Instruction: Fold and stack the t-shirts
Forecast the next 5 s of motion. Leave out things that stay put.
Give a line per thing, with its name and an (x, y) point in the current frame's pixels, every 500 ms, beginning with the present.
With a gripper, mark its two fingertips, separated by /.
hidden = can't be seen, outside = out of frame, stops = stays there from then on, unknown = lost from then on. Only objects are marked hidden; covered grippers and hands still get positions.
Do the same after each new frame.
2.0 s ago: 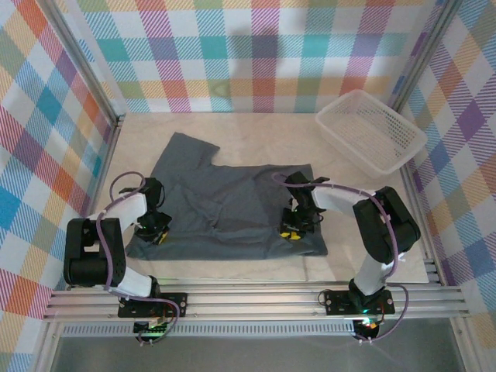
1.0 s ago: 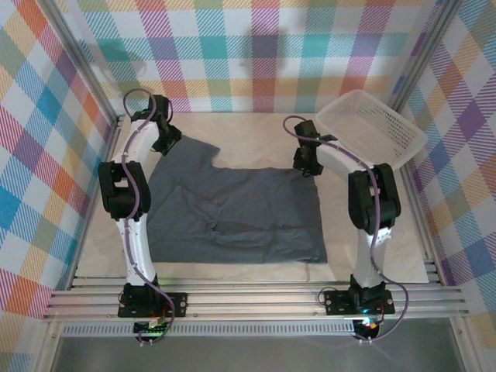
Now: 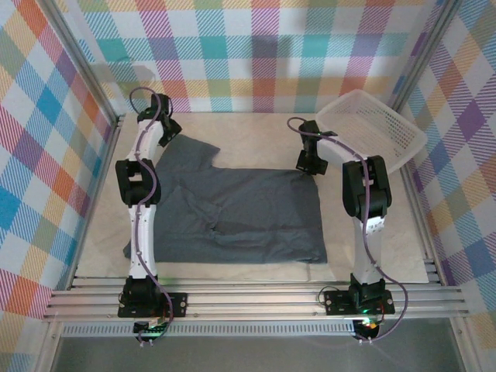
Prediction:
dark grey t-shirt: (222, 210) (222, 210) (222, 210) (222, 209) (224, 214) (228, 223) (229, 227) stops
robot's left gripper: (165, 140)/(173, 132) (170, 140)/(181, 132) (177, 143)/(178, 142) (176, 138)/(177, 138) (168, 143)/(168, 142) (153, 193)/(154, 193) (136, 215)/(136, 214) (132, 223)/(132, 222) (137, 237)/(137, 236) (139, 237)/(139, 237) (143, 237)/(143, 237)
robot's right gripper: (311, 171)/(311, 171) (308, 171)/(308, 171) (307, 171)/(308, 172) (308, 170)/(308, 170) (307, 159)/(308, 159) (318, 181)/(318, 181) (319, 197)/(319, 197) (320, 206)/(320, 206) (322, 208)/(331, 211) (314, 215)/(323, 220) (321, 230)/(321, 230)

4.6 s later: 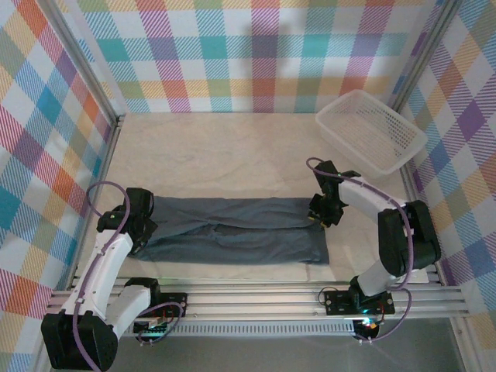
dark grey t-shirt: (229, 231) (231, 231) (232, 230) (233, 227) (233, 215) stops
robot's left gripper: (139, 237)/(139, 237) (146, 238)/(146, 238) (150, 212)/(154, 207) (160, 202)/(160, 201) (158, 189)/(166, 181) (180, 200)/(187, 196) (188, 202)/(191, 201) (191, 198)/(192, 198) (204, 226)/(205, 225) (204, 241)/(209, 234) (203, 236)/(206, 230)
robot's right gripper: (314, 219)/(320, 223) (321, 229)/(325, 230) (314, 210)/(318, 212) (315, 204)/(318, 206) (309, 181)/(320, 184) (290, 189)/(302, 193) (291, 189)/(301, 193) (290, 190)/(300, 193) (290, 193)/(300, 196) (290, 196)/(300, 200) (289, 198)/(298, 201)

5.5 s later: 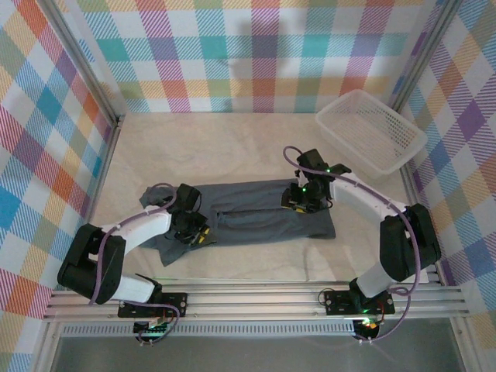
robot's left gripper: (203, 237)/(206, 233) (190, 238)/(196, 230) (158, 251)/(164, 242) (156, 245)/(162, 236) (159, 238)/(163, 232) (160, 237)/(161, 237) (156, 243)/(162, 236) (161, 238)/(161, 237) (155, 224)/(155, 224) (151, 217)/(151, 217) (136, 216)/(144, 208)
robot's right gripper: (285, 205)/(294, 208) (285, 209)/(295, 212) (276, 210)/(285, 213) (274, 208)/(283, 210) (274, 208)/(282, 211) (274, 208)/(282, 211) (274, 208)/(282, 211) (274, 208)/(282, 211) (274, 208)/(282, 211) (275, 208)/(284, 211) (303, 196)/(312, 200)

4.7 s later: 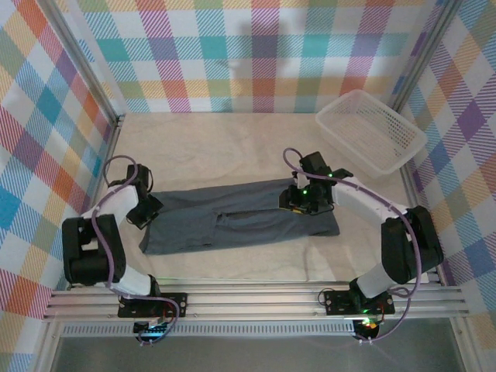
dark grey t-shirt: (237, 216) (237, 216) (240, 210) (253, 193) (256, 194) (257, 195) (257, 195) (256, 195) (255, 193) (254, 181) (253, 168)
robot's left gripper: (150, 220)/(150, 219) (147, 212)/(152, 206) (178, 218)/(181, 215) (221, 143)/(223, 140) (240, 137)/(247, 130) (213, 192)/(223, 185) (220, 267)/(231, 262) (226, 266)/(226, 266) (228, 257)/(229, 257) (223, 222)/(223, 222) (226, 178)/(226, 178)
robot's right gripper: (281, 206)/(290, 208) (307, 189)/(316, 192) (308, 192)/(313, 193) (288, 237)/(294, 239) (266, 237)/(275, 240) (296, 236)/(308, 241) (290, 260)/(302, 263) (296, 262)/(297, 263) (289, 258)/(290, 258) (287, 218)/(287, 218) (284, 179)/(284, 179)

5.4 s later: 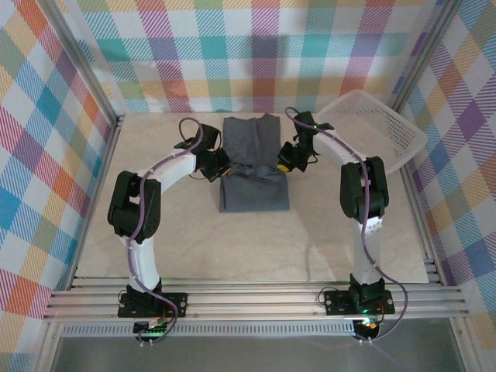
robot's left gripper: (226, 169)/(226, 169) (205, 187)/(219, 176) (203, 214)/(216, 200) (214, 216)/(225, 202) (218, 219)/(227, 208) (221, 206)/(221, 206) (222, 206)/(222, 206) (222, 208)/(222, 207) (219, 212)/(228, 202) (228, 215)/(230, 213) (226, 218)/(226, 217)
robot's right gripper: (280, 167)/(280, 168) (281, 168)/(292, 176) (277, 193)/(289, 201) (284, 193)/(296, 201) (278, 204)/(290, 211) (275, 205)/(275, 205) (276, 201)/(276, 201) (278, 205)/(279, 205) (280, 209)/(281, 209) stops

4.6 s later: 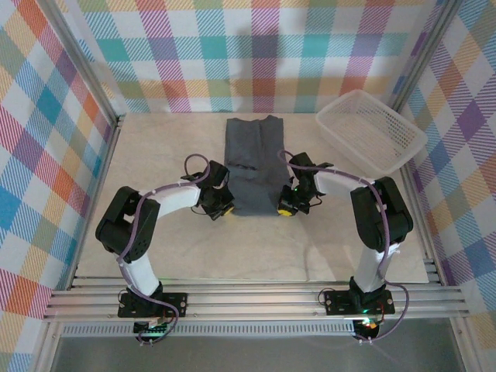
dark grey t-shirt: (257, 167) (252, 176) (253, 185) (253, 188) (253, 187) (253, 186) (243, 175) (207, 155) (165, 136) (160, 132) (159, 133)
robot's left gripper: (230, 209)/(230, 209) (226, 223)/(226, 223) (219, 226)/(219, 226) (223, 158)/(225, 155) (220, 186)/(228, 175) (263, 216)/(271, 197) (270, 201)/(270, 200) (205, 169)/(205, 168) (170, 155)/(170, 155) (164, 159)/(171, 145) (149, 168)/(166, 146)
robot's right gripper: (281, 212)/(281, 212) (280, 217)/(281, 217) (283, 227)/(283, 227) (274, 164)/(279, 169) (286, 159)/(297, 170) (297, 195)/(308, 205) (304, 198)/(316, 208) (305, 201)/(317, 211) (303, 200)/(314, 211) (301, 195)/(315, 207) (319, 167)/(344, 180)

